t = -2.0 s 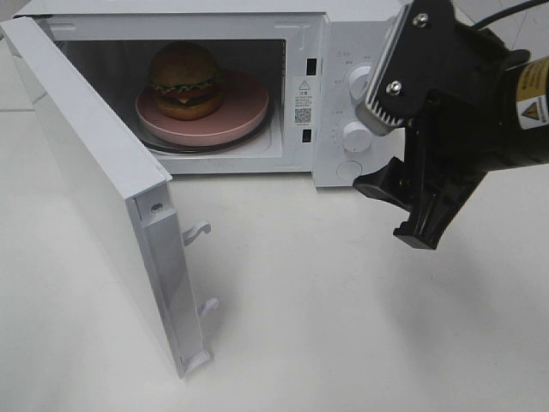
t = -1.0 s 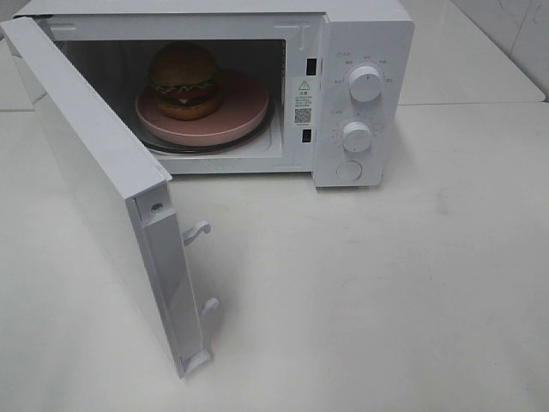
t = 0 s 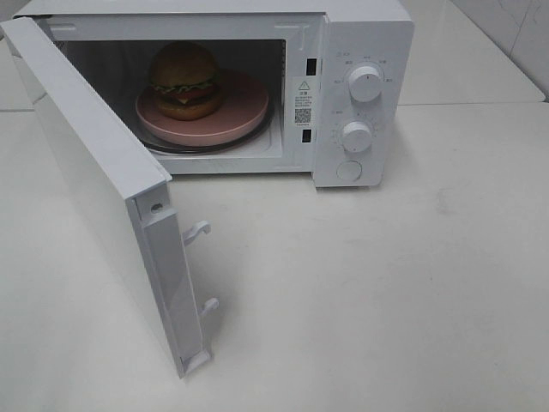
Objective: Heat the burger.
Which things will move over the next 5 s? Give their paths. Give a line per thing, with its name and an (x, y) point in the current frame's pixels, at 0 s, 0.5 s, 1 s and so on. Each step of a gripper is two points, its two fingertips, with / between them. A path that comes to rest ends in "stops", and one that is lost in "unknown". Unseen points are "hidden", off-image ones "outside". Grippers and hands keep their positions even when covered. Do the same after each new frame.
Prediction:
white microwave door: (108, 187) (108, 187) (108, 187) (108, 187) (108, 187) (108, 187) (108, 187) (108, 187) (108, 187) (108, 187) (136, 172)
left gripper: outside outside outside outside outside outside outside outside outside (1, 118)/(3, 124) (47, 113)/(51, 119)

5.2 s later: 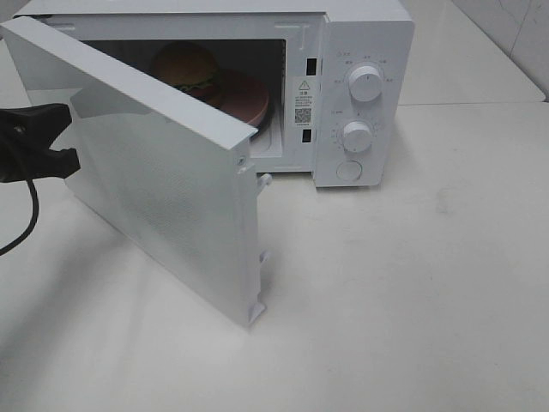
white microwave door: (148, 167) (159, 140) (171, 114) (173, 106) stops
left gripper: (66, 111)/(70, 117) (116, 96)/(119, 102) (165, 82)/(169, 87) (219, 80)/(223, 85) (240, 78)/(245, 82) (274, 125)/(278, 131) (267, 213)/(267, 220) (127, 226)/(122, 235) outside outside outside

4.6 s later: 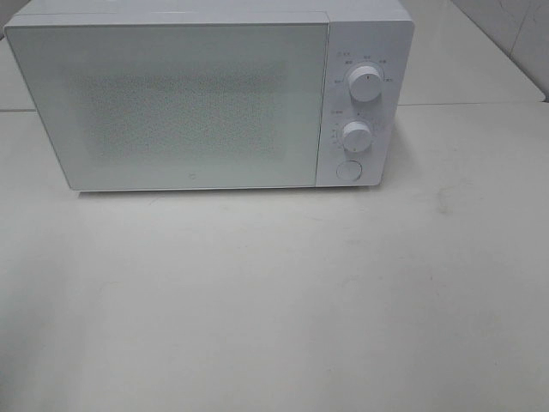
right gripper: outside outside outside outside outside outside outside outside outside (513, 66)/(519, 57) (475, 65)/(491, 59)

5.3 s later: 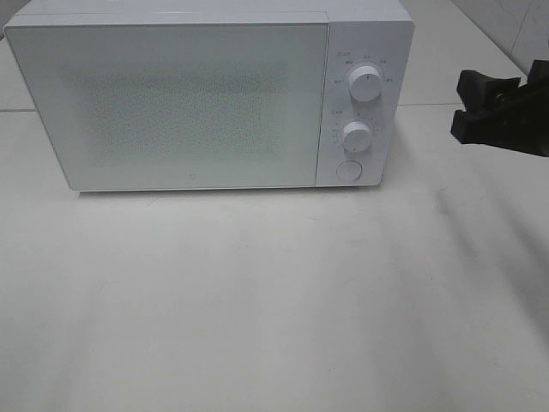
right gripper: (461, 83)/(489, 81) (408, 113)/(446, 115) (355, 142)/(403, 149) (339, 138)/(394, 141) (326, 134)/(386, 135) (326, 132)/(384, 134) (327, 131)/(385, 133) (328, 127)/(386, 129) (326, 132)/(384, 132) (325, 132)/(383, 133) (341, 131)/(371, 134)

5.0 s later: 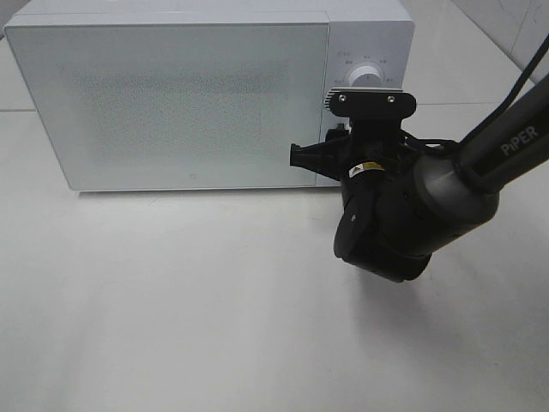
right gripper: (341, 131)/(371, 134) (342, 130)/(370, 136) (344, 127)/(369, 139) (347, 125)/(367, 142) (352, 122)/(364, 145) (355, 122)/(359, 148) (357, 122)/(356, 148) (359, 123)/(353, 148) (359, 123)/(353, 148) (351, 118)/(348, 167) (348, 128)/(355, 193)

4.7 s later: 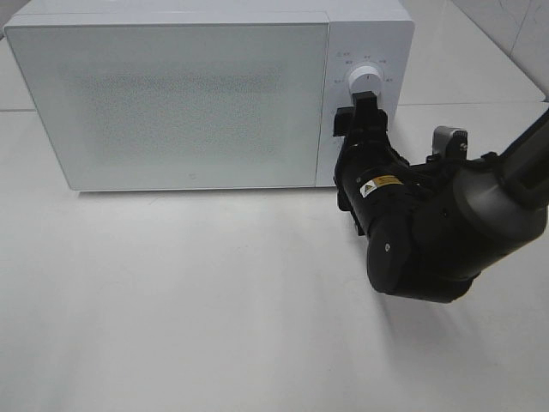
right gripper: (346, 115)/(346, 179) (350, 137)/(362, 203) (335, 173)/(348, 192) (314, 226)/(325, 210) (336, 315)/(340, 305) (412, 349)/(412, 338) outside outside outside outside outside

